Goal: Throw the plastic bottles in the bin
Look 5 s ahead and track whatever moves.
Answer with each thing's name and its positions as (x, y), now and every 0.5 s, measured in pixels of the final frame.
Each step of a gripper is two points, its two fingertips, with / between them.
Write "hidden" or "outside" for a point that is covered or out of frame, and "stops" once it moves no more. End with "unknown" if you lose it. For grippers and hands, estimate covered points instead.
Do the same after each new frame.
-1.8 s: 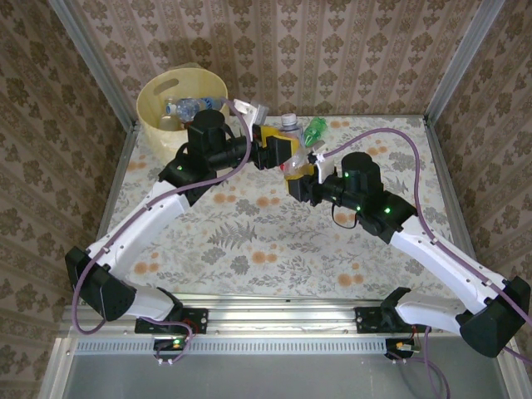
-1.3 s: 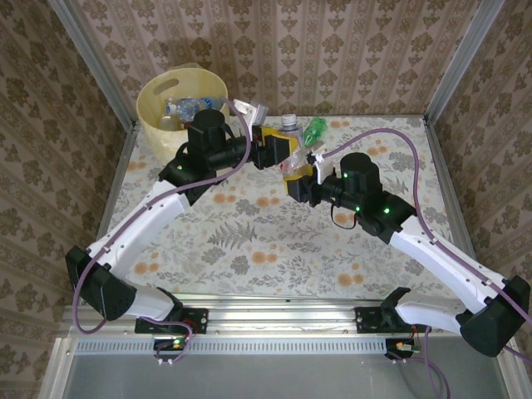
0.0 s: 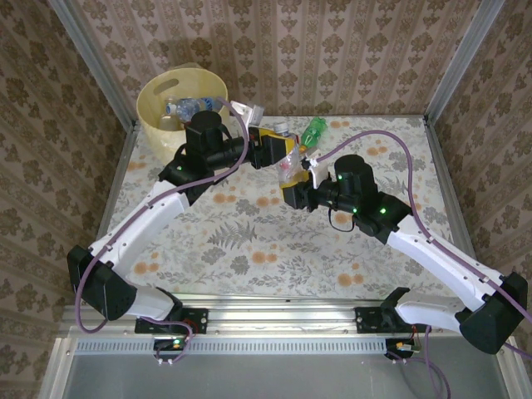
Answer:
clear bottle with white cap: (288, 156) (248, 143) (161, 107) (125, 100) (133, 76) (195, 76) (208, 84) stops
robot's left gripper: (282, 136)/(291, 141) (236, 118)/(246, 120) (128, 84)/(150, 88) (93, 82)/(119, 84) (108, 51)/(130, 54) (130, 56)/(168, 62) (98, 52)/(144, 57) (93, 74)/(142, 83) (104, 96)/(150, 109) (113, 113)/(157, 128) (138, 128)/(174, 138)
robot's right gripper: (281, 187)/(291, 179) (277, 194)/(298, 173) (282, 200)/(304, 180) (283, 201)/(306, 180) (286, 202)/(309, 180) (295, 205)/(319, 186) (299, 201)/(324, 184) (311, 174)/(339, 173) (315, 156)/(341, 164) (313, 146)/(337, 156) (309, 142)/(331, 153)

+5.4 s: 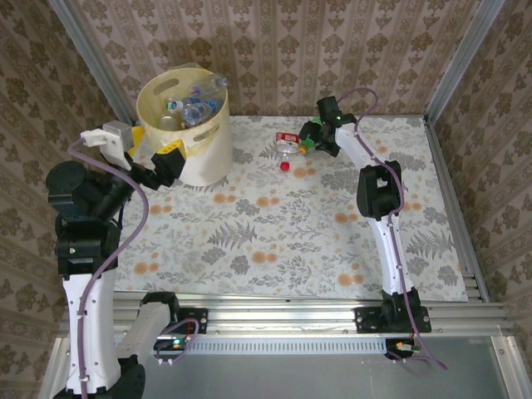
green bottle with yellow cap: (313, 134) (313, 135) (316, 135) (323, 149) (329, 155) (330, 158) (312, 165) (294, 172) (231, 147) (168, 123) (136, 109)
robot's left gripper: (144, 130)/(178, 140) (144, 131)/(178, 140) (158, 130)/(189, 140) (213, 136)/(239, 151) (241, 136)/(264, 145) (272, 141)/(294, 143) (289, 143)/(309, 141) (298, 148)/(308, 146) (221, 115)/(234, 113) (100, 82)/(127, 82) (95, 74)/(123, 75)
robot's right gripper: (307, 137)/(329, 148) (306, 135)/(326, 146) (309, 138)/(322, 145) (315, 151)/(328, 158) (324, 170)/(338, 176) (315, 168)/(329, 170) (295, 183)/(309, 178) (288, 188)/(302, 182) (286, 188)/(310, 176) (291, 189)/(316, 179) (296, 189)/(322, 178)

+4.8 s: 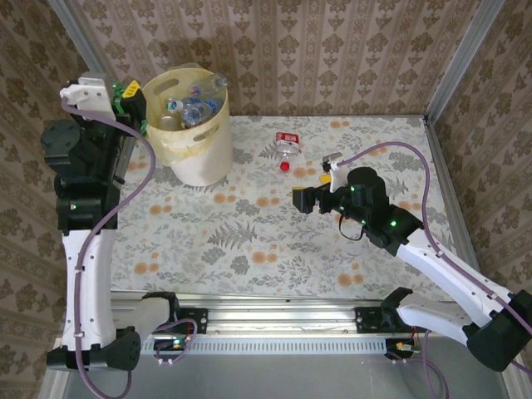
green bottle with yellow cap: (130, 108) (143, 110) (156, 112) (165, 114) (162, 116) stops
clear bottle with red label: (287, 149) (287, 149) (287, 149) (287, 149) (287, 149) (287, 149) (287, 149) (287, 149) (287, 148) (293, 156) (301, 160)
robot's left gripper: (103, 82)/(130, 83) (80, 62)/(110, 63) (94, 45)/(120, 46) (133, 65)/(169, 65) (77, 35)/(131, 40) (105, 77)/(151, 85) (99, 111)/(146, 124) (106, 133)/(151, 142) (122, 132)/(163, 141) (156, 128)/(188, 136) (220, 138)/(242, 137)
robot's right gripper: (295, 188)/(321, 177) (298, 188)/(325, 178) (303, 185)/(329, 175) (307, 185)/(334, 176) (304, 184)/(331, 180) (290, 170)/(315, 173) (285, 155)/(309, 160) (280, 152)/(303, 158) (282, 151)/(298, 156) (288, 159)/(299, 162) (299, 172)/(310, 175)

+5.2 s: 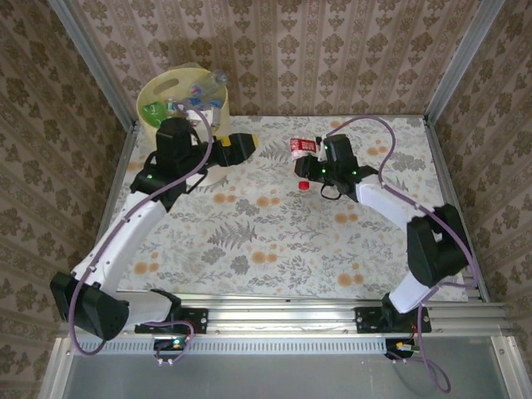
clear bottle with red label: (303, 158) (298, 159) (294, 163) (290, 165) (257, 149) (178, 107) (134, 90) (142, 79) (180, 106) stops
robot's left gripper: (235, 140)/(255, 138) (264, 150)/(280, 147) (273, 148)/(288, 145) (283, 149)/(289, 148) (266, 142)/(271, 142) (168, 94)/(175, 96) (113, 84)/(123, 85) (120, 65)/(132, 67) (131, 61)/(170, 65) (72, 56)/(126, 60) (101, 101)/(147, 103)
robot's right gripper: (299, 166)/(310, 167) (293, 165)/(304, 163) (289, 175)/(299, 172) (286, 178)/(297, 174) (282, 182)/(304, 172) (285, 184)/(310, 173) (287, 187)/(311, 176) (292, 188)/(317, 177) (304, 191)/(330, 180) (306, 192)/(333, 182) (310, 193)/(337, 183)

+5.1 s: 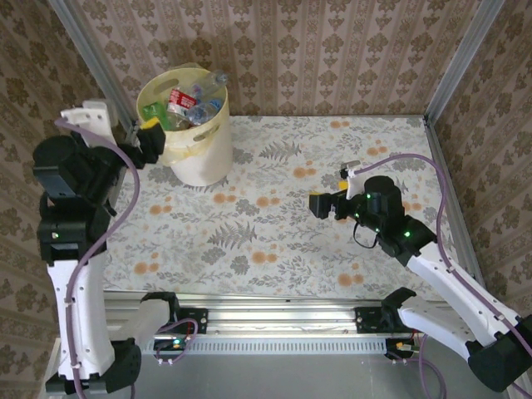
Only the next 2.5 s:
robot's left gripper: (110, 119)/(152, 120) (136, 180)/(171, 177) (138, 190)/(172, 184) (144, 203)/(174, 196) (155, 201)/(184, 197) (158, 185)/(186, 183)
robot's right gripper: (312, 193)/(340, 183) (323, 198)/(351, 189) (334, 197)/(364, 192) (360, 189)/(392, 191) (362, 189)/(392, 190) (360, 187)/(389, 188)

